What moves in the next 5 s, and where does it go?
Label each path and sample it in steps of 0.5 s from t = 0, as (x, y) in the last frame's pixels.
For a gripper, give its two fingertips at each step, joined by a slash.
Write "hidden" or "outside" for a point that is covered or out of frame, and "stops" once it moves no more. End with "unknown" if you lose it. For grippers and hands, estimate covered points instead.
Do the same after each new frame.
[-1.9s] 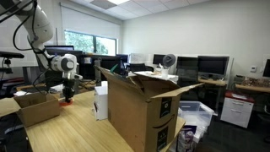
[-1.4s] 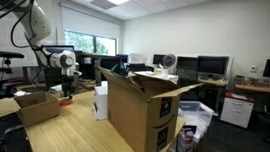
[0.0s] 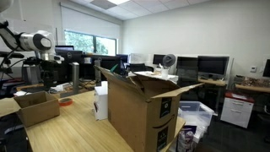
gripper: (54, 87)/(46, 86) (44, 93)/(36, 92) (36, 97)/(29, 95) (37, 101)/(30, 98) (41, 100)/(34, 97) (43, 99)/(34, 97) (45, 100)/(33, 98) (45, 99)/(32, 98) (45, 98)/(32, 97) (43, 99)/(30, 98) (41, 100)/(27, 100)

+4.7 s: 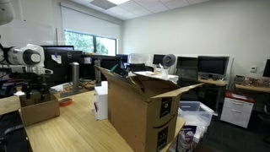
small open cardboard box: (37, 109) (37, 109) (37, 109) (37, 108) (34, 108) (30, 108) stops
gripper: (42, 99)/(29, 99) (40, 101)/(26, 100) (38, 100)/(24, 100) (37, 100)/(23, 100) (33, 100)/(19, 100) (27, 100)/(12, 100) (27, 100)/(12, 100) (33, 100)/(19, 100) (38, 101)/(24, 100) (40, 102)/(27, 101) (41, 103)/(28, 102)

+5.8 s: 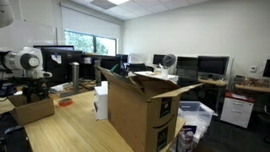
gripper: (42, 103)/(30, 102) (42, 104)/(30, 103) (41, 105)/(29, 104) (41, 106)/(29, 104) (42, 106)/(30, 105) (43, 106)/(32, 105) (46, 106)/(35, 105) (48, 107)/(37, 105) (49, 107)/(38, 106) (48, 109)/(38, 107) (48, 110)/(37, 108)

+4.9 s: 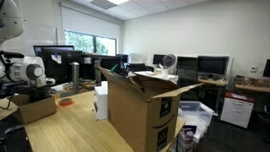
dark green item: hidden hidden hidden hidden hidden hidden hidden hidden (29, 98) (31, 91) (33, 88)
gripper: (48, 110)/(37, 108) (47, 110)/(38, 109) (45, 110)/(40, 109) (43, 108)/(42, 108) (43, 108)/(42, 108) (42, 107)/(41, 107) (39, 104)/(37, 104) (38, 100)/(36, 100) (40, 95)/(38, 95) (41, 89)/(40, 89) (43, 85)/(42, 85)

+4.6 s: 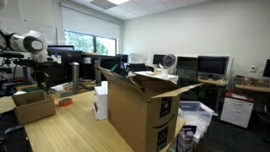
dark green item: (31, 90) (33, 88) (42, 88) (50, 91) (56, 96) (62, 100) hidden hidden hidden hidden hidden
gripper: (42, 88)/(40, 88) (44, 85)/(43, 85) (52, 86)/(51, 86) (58, 88)/(57, 88) (63, 89)/(62, 89) (66, 91)/(64, 90) (67, 91)/(60, 90) (65, 87)/(56, 86) (57, 85)/(49, 84) (52, 86)/(44, 84) (47, 88)/(39, 86)

